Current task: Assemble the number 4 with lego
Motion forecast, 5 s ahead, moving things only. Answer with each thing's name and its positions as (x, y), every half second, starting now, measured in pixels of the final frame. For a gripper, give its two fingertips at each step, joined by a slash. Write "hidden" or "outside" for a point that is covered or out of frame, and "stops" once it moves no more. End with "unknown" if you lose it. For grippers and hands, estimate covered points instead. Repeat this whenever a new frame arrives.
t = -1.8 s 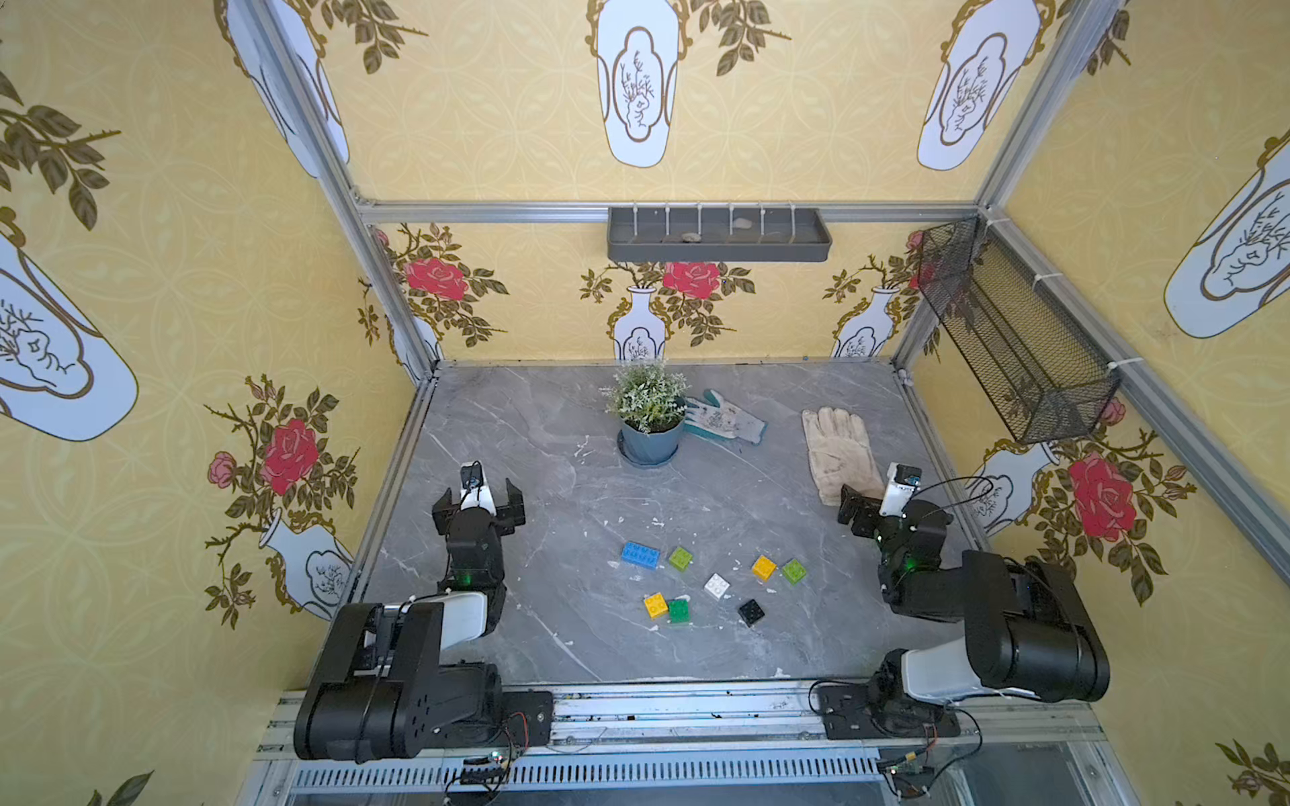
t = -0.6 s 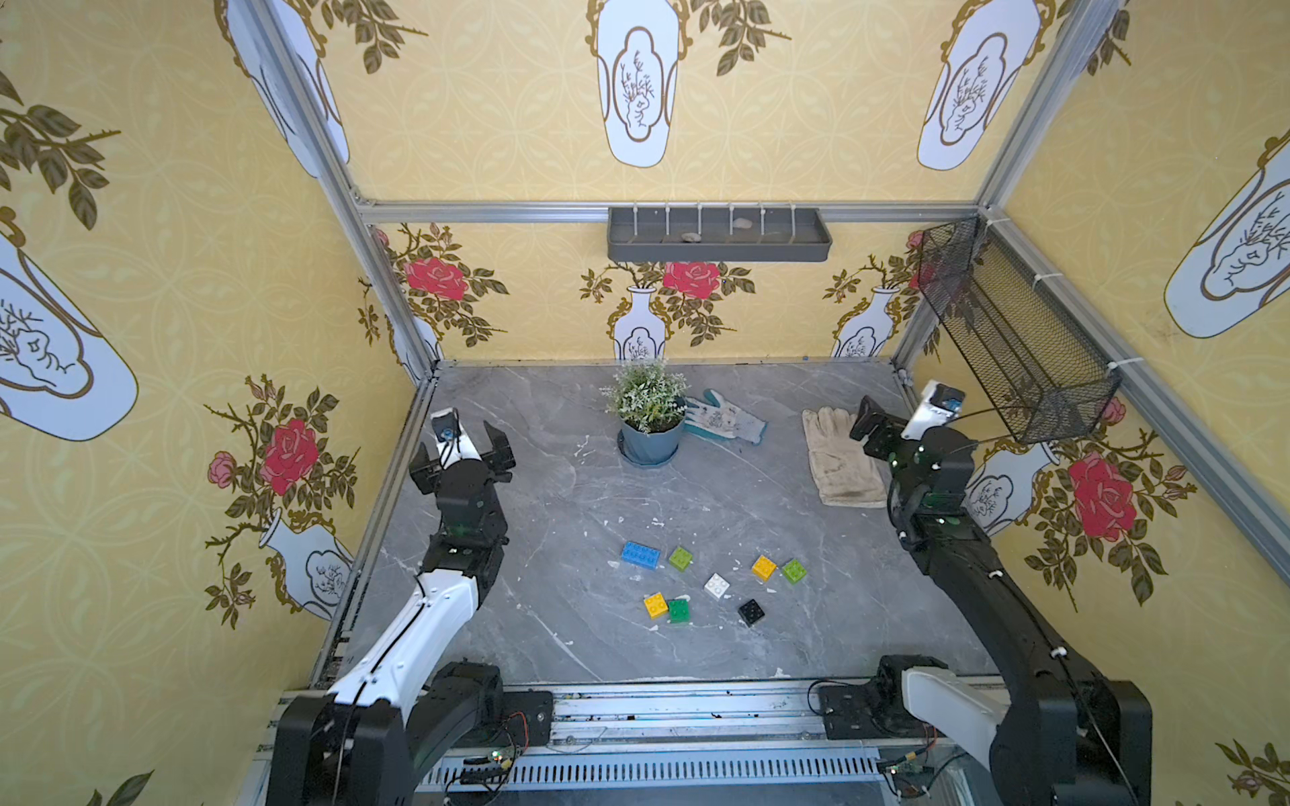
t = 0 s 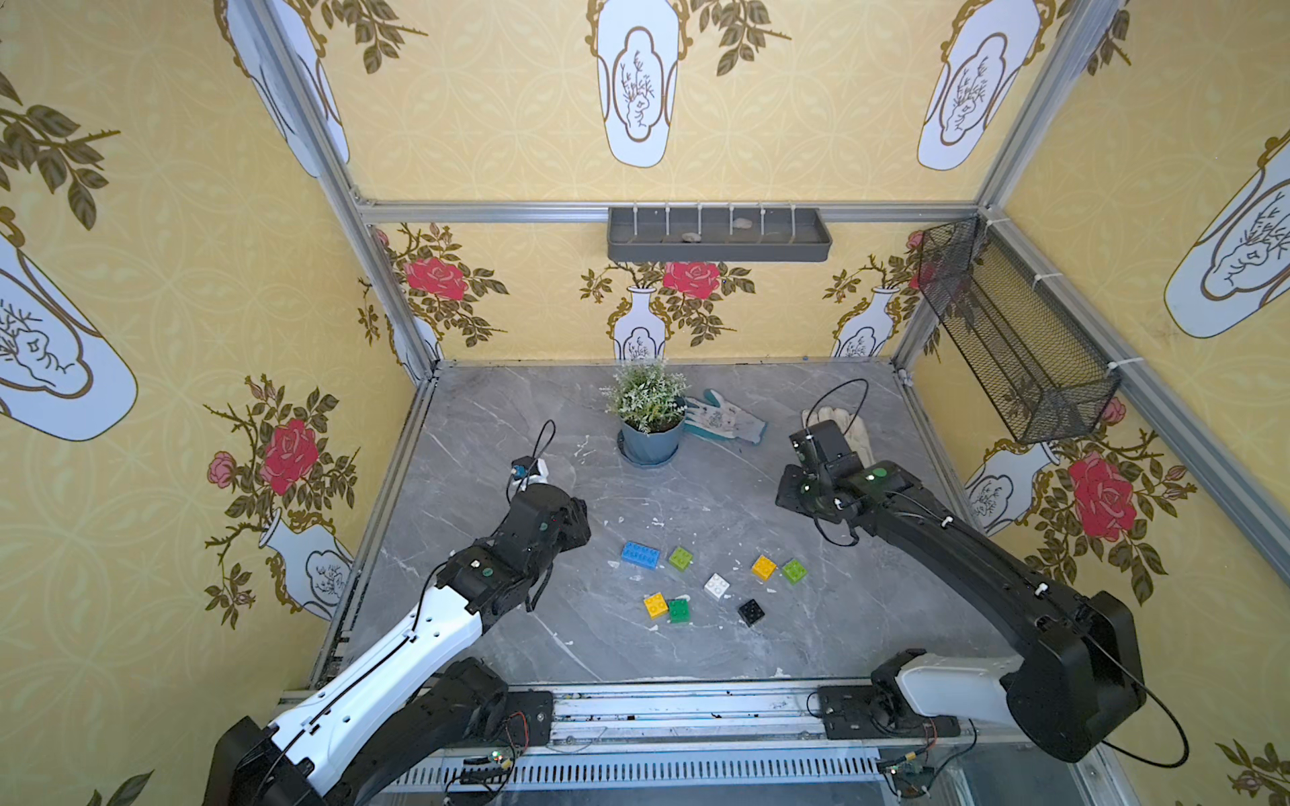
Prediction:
robot's left gripper: (558, 510)/(583, 502) (590, 555)/(609, 546) (609, 567)/(625, 560) (611, 578)/(627, 570) (614, 580)/(632, 571) (612, 585)/(630, 576) (607, 592)/(625, 581) stops
robot's right gripper: (791, 492)/(792, 492) (729, 526)/(748, 526) (703, 582)/(728, 575) (705, 591)/(726, 581) (703, 582)/(726, 577) (707, 582)/(718, 580) (669, 588)/(684, 585) (675, 603)/(690, 599) stops

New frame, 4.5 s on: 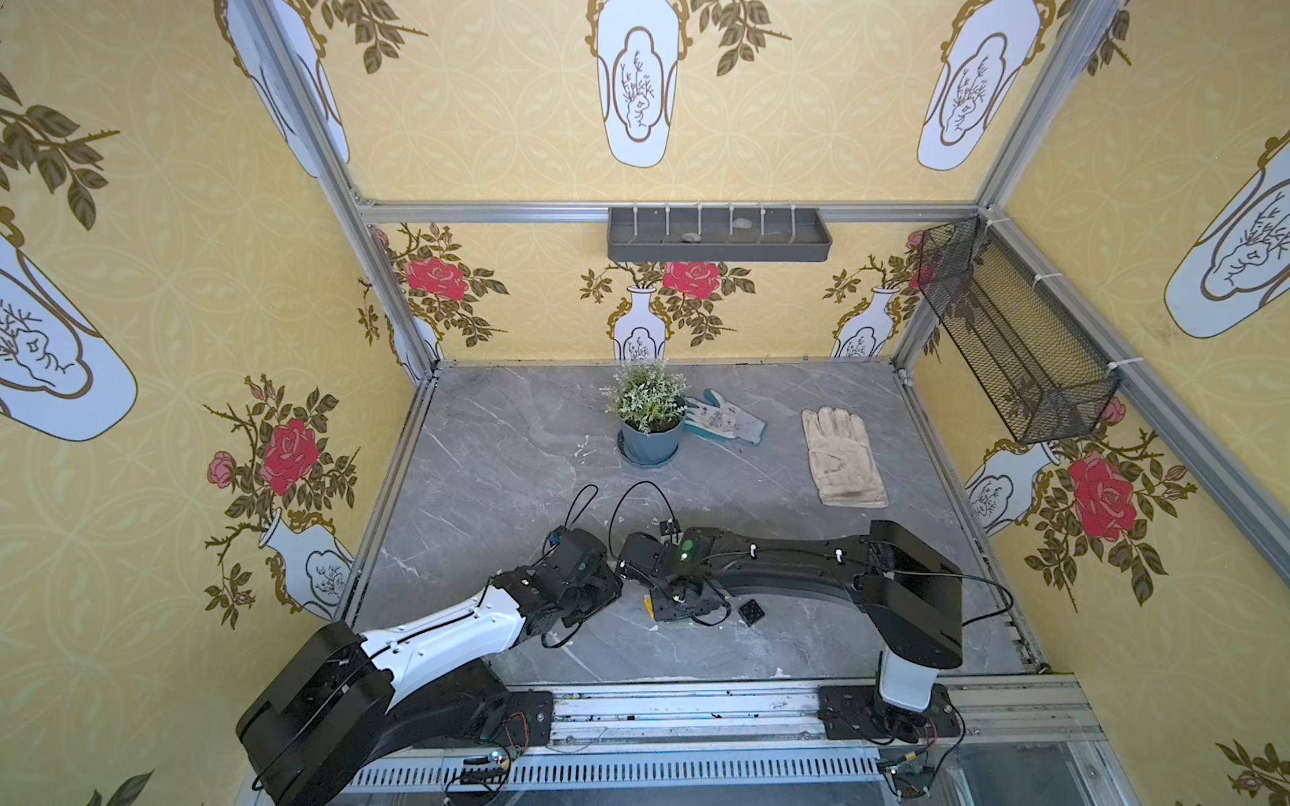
robot's right gripper: (670, 605)/(686, 601) (668, 607)/(684, 603) (670, 606)/(685, 604) (670, 606)/(686, 604) (670, 609)/(686, 606) (674, 614)/(689, 611) (680, 604)/(696, 603) (690, 596)/(707, 595) (681, 592)/(721, 589) (729, 603)/(768, 604) (738, 616)/(772, 615)

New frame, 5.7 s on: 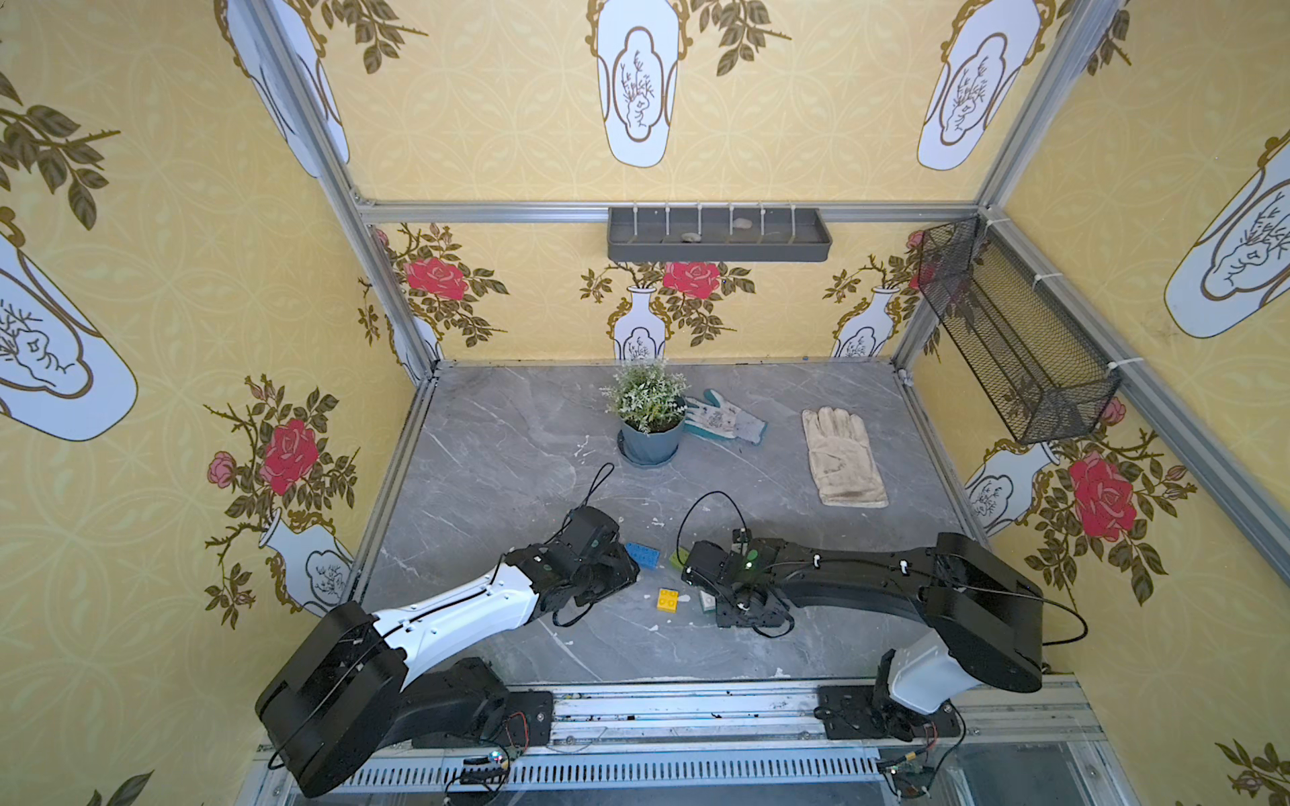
robot's left gripper: (619, 579)/(638, 568) (618, 581)/(638, 570) (629, 574)/(648, 564) (631, 573)/(650, 563) (631, 575)/(650, 565) (630, 577)/(649, 567) (630, 578)/(649, 567) (630, 577)/(649, 567) (579, 565)/(598, 545) (573, 566)/(589, 549) (645, 570)/(647, 569)
robot's right gripper: (729, 612)/(758, 611) (735, 611)/(750, 611) (724, 583)/(740, 582) (715, 589)/(730, 586) (713, 593)/(728, 589) (713, 595)/(728, 591) (711, 594)/(728, 590) (699, 589)/(736, 580) (662, 563)/(697, 546) (634, 546)/(665, 522) (700, 532)/(708, 531)

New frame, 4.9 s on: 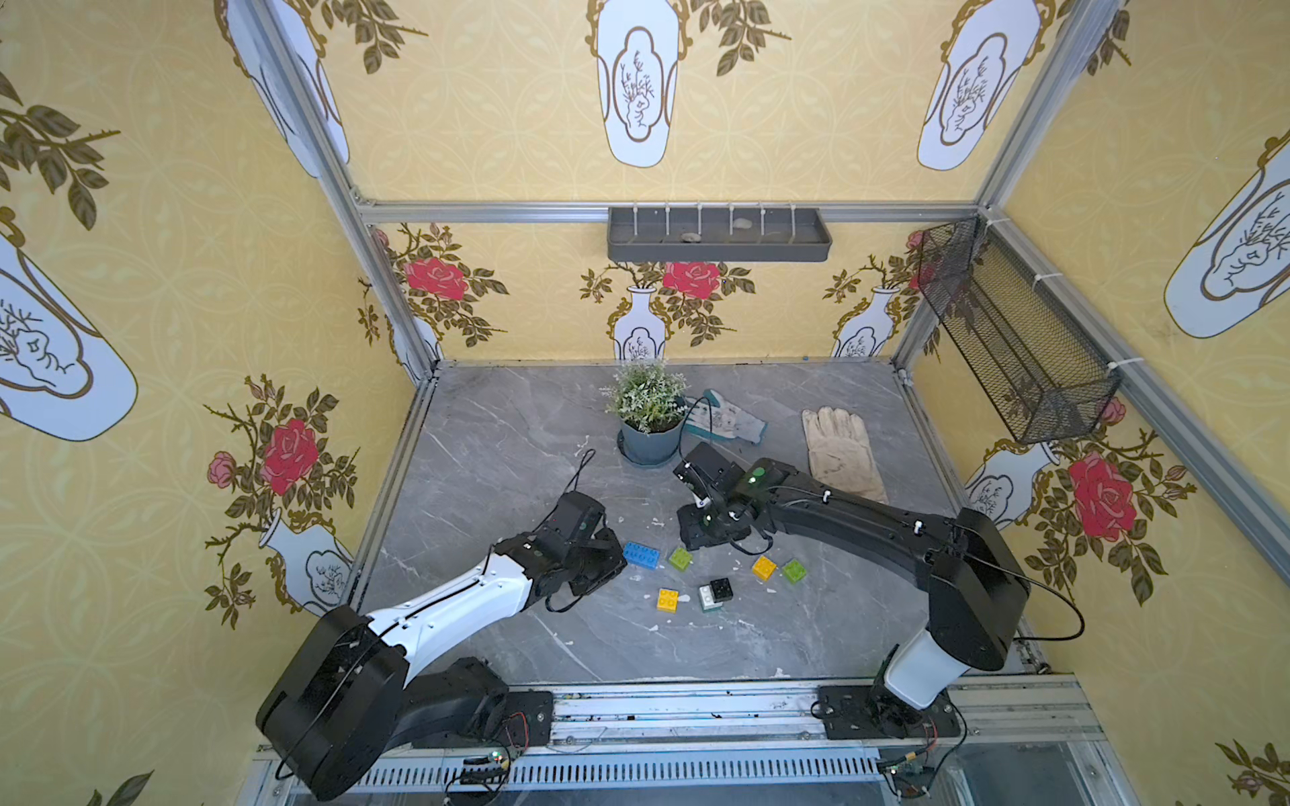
long blue lego brick: (639, 554) hidden hidden hidden hidden (639, 554) hidden hidden hidden (675, 550) (683, 563)
robot's left gripper: (624, 563)/(625, 562) (701, 605)/(701, 605) (711, 615)/(712, 615) (697, 606)/(697, 605) (693, 594)/(696, 593) (595, 543)/(617, 527) (550, 572)/(569, 551) (559, 573)/(576, 554) (565, 574)/(581, 555) (573, 574)/(588, 556) (601, 572)/(616, 557)
robot's right gripper: (681, 537)/(708, 530) (711, 548)/(714, 548) (709, 566)/(712, 567) (711, 576)/(714, 577) (711, 572)/(722, 576) (666, 547)/(695, 536) (625, 560)/(645, 537) (635, 565)/(644, 552) (633, 560)/(642, 548) (652, 550)/(662, 539) (682, 576)/(692, 565)

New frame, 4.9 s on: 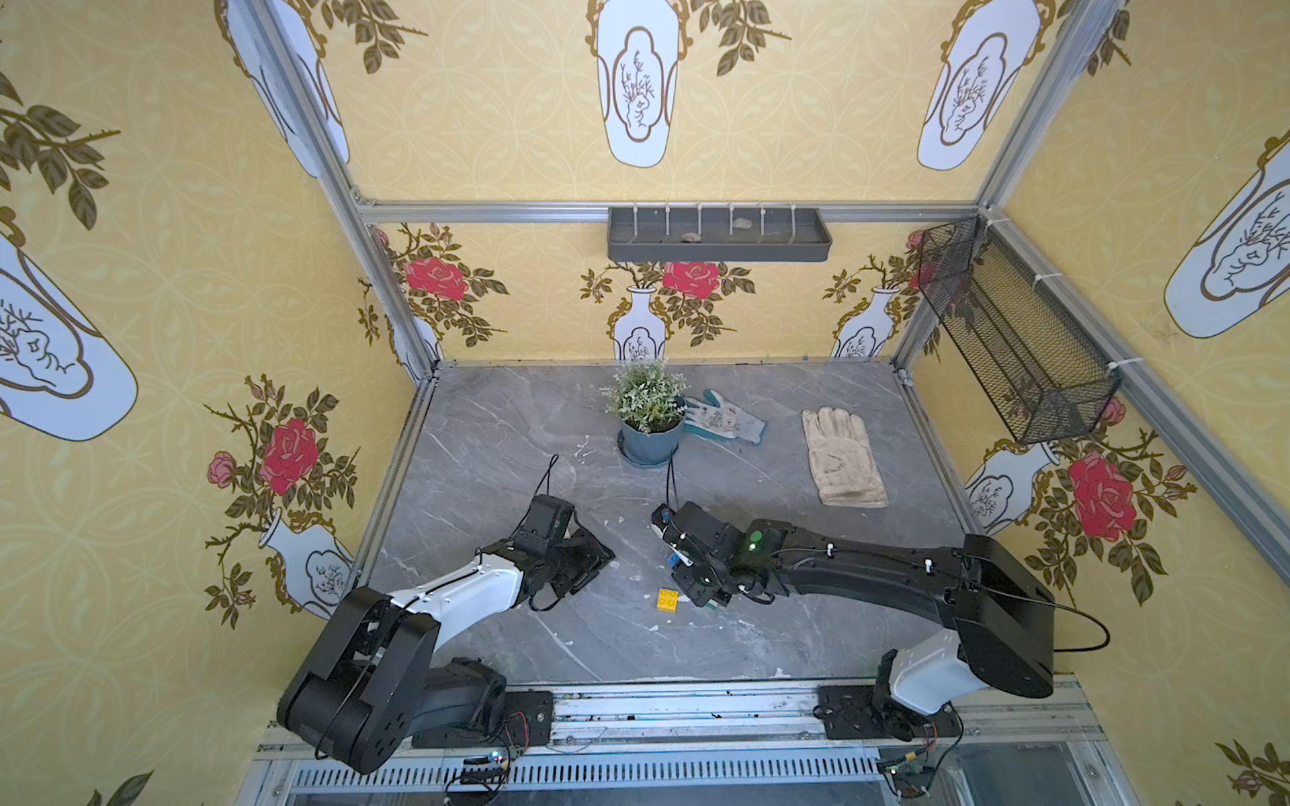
robot's left gripper: (598, 571)/(614, 556) (611, 567)/(625, 553) (627, 575)/(640, 564) (677, 604)/(682, 602) (693, 601)/(700, 598) (653, 576)/(660, 571) (651, 584)/(657, 580) (656, 584)/(661, 580) stops
robot's right gripper: (680, 575)/(690, 564) (688, 578)/(698, 567) (718, 554)/(732, 549) (721, 577)/(734, 574) (729, 561)/(743, 560) (701, 558)/(716, 555) (701, 574)/(714, 568) stops

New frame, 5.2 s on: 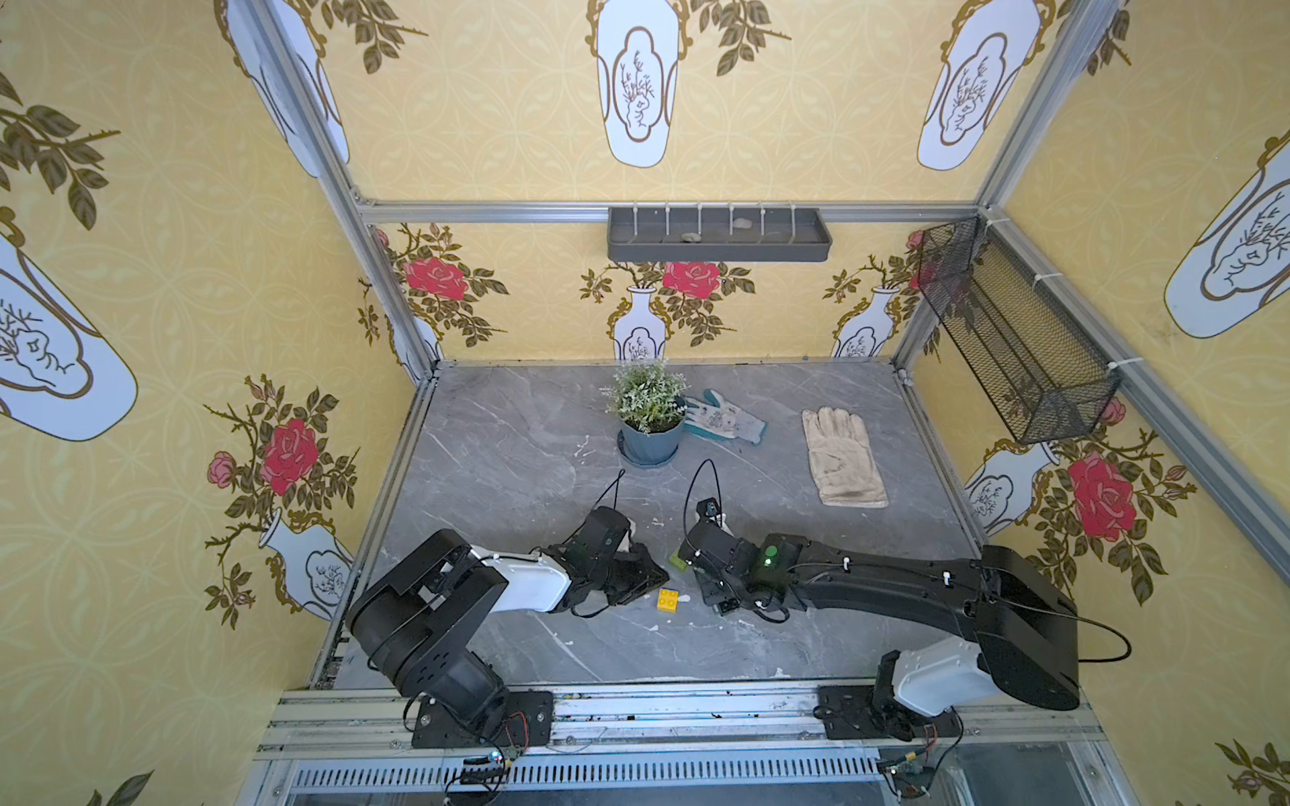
robot's right gripper: (705, 571)/(720, 566) (708, 575)/(722, 570) (706, 574)/(721, 570) (705, 577)/(719, 573) (705, 578)/(719, 574) (704, 575)/(718, 571) (707, 579)/(721, 575) (707, 579)/(721, 575) (705, 580)/(722, 575) (694, 583)/(728, 572) (697, 601)/(738, 585)

